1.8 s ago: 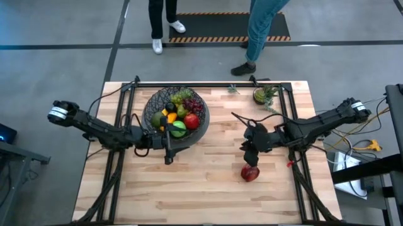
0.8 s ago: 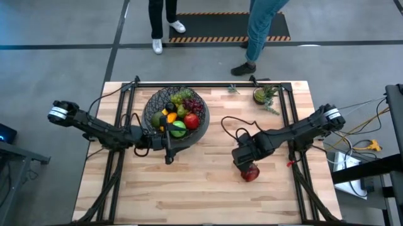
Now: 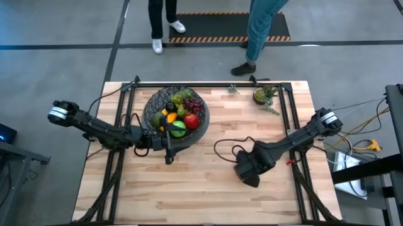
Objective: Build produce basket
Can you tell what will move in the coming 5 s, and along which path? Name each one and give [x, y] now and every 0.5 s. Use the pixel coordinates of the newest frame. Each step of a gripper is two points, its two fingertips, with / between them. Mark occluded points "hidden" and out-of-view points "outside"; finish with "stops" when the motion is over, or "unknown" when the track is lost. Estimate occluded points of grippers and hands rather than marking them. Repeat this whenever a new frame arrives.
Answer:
dark red onion: hidden hidden hidden hidden hidden hidden hidden [236, 165] [219, 153] [195, 136] [173, 120]
robot's left gripper: [187, 131]/[189, 146] [187, 131]/[189, 146] [187, 131]/[189, 146] [187, 131]/[189, 146] [187, 131]/[189, 146] [187, 131]/[189, 146] [187, 131]/[189, 146] [187, 130]/[189, 144] [177, 114]/[183, 128] [158, 102]/[166, 115] [147, 97]/[157, 110]
robot's right gripper: [251, 175]/[255, 161] [254, 181]/[252, 165] [255, 182]/[250, 167] [254, 182]/[248, 167] [255, 182]/[248, 167] [254, 182]/[247, 168] [252, 181]/[245, 169] [246, 178]/[240, 165] [223, 161]/[223, 147] [188, 139]/[191, 124] [172, 122]/[176, 110]

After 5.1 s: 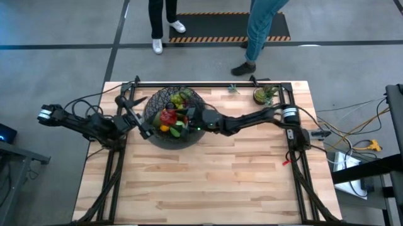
dark red onion: [168, 117] [167, 117] [167, 118] [167, 119] [167, 119] [167, 119] [166, 118] [166, 120] [167, 122] [166, 125] [166, 128]

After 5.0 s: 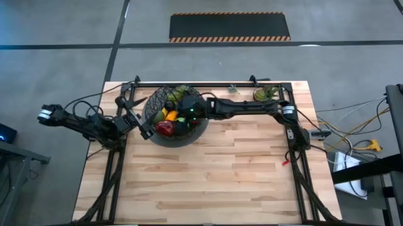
dark red onion: [166, 128] [167, 128] [167, 128] [167, 128] [167, 128] [167, 128] [167, 128] [167, 128] [167, 128] [171, 121] [178, 110]
robot's left gripper: [147, 98]/[156, 111] [158, 102]/[167, 115] [180, 117]/[184, 130] [172, 121]/[173, 134] [167, 119]/[167, 130] [166, 119]/[166, 130] [167, 114]/[166, 128] [165, 119]/[164, 133] [166, 120]/[165, 133] [166, 119]/[166, 129] [177, 101]/[179, 113]
robot's right gripper: [171, 121]/[177, 108] [195, 127]/[201, 112] [212, 134]/[216, 120] [216, 135]/[220, 120] [216, 135]/[220, 121] [216, 135]/[220, 121] [216, 135]/[220, 121] [217, 135]/[221, 121] [217, 135]/[221, 121] [217, 135]/[221, 121] [215, 133]/[219, 118]

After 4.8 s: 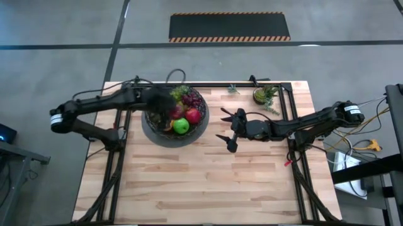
dark red onion: [176, 111] [183, 109] [188, 108] [190, 110] [191, 113] [192, 113] [193, 112] [192, 113] [192, 114] [191, 111] [179, 113]
robot's left gripper: [173, 107]/[174, 118] [181, 100]/[183, 113] [183, 104]/[185, 118] [182, 107]/[183, 121] [185, 108]/[187, 122] [189, 108]/[191, 123] [190, 109]/[191, 124] [190, 108]/[192, 124] [186, 108]/[188, 126] [173, 106]/[176, 122] [160, 102]/[164, 119]
robot's right gripper: [216, 135]/[220, 120] [216, 130]/[221, 114] [211, 125]/[215, 109] [194, 122]/[199, 106] [191, 121]/[196, 104] [191, 119]/[196, 102] [190, 118]/[195, 104] [190, 118]/[195, 104] [190, 119]/[194, 105] [188, 115]/[194, 102] [176, 114]/[181, 103]

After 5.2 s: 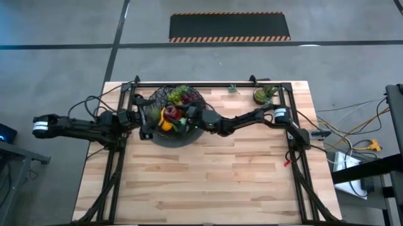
dark red onion: [173, 114] [169, 115] [166, 119] [165, 122] [167, 126] stops
robot's left gripper: [156, 101]/[160, 118] [156, 101]/[161, 118] [158, 102]/[163, 119] [159, 102]/[163, 119] [161, 102]/[165, 119] [170, 105]/[174, 119] [176, 115]/[179, 124] [171, 129]/[171, 129] [169, 124]/[169, 124] [162, 123]/[162, 123] [169, 124]/[169, 124]
robot's right gripper: [169, 116]/[174, 105] [163, 119]/[169, 108] [160, 122]/[166, 112] [161, 124]/[166, 112] [163, 124]/[169, 111] [175, 128]/[179, 113] [196, 136]/[199, 121] [200, 137]/[203, 122] stops

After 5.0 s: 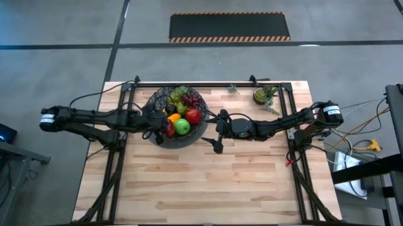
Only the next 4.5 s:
robot's left gripper: [169, 124]/[169, 124] [165, 121]/[165, 121] [167, 127]/[167, 127] [169, 130]/[169, 130] [168, 128]/[168, 128] [171, 132]/[171, 132] [170, 136]/[170, 136] [166, 136]/[166, 136] [165, 136]/[165, 136] [162, 135]/[162, 135]
robot's right gripper: [200, 137]/[203, 122] [201, 138]/[204, 123] [201, 138]/[204, 123] [201, 138]/[204, 123] [201, 138]/[204, 123] [202, 138]/[204, 123] [212, 132]/[215, 116] [226, 128]/[230, 112] [241, 126]/[245, 111] [250, 124]/[255, 109]

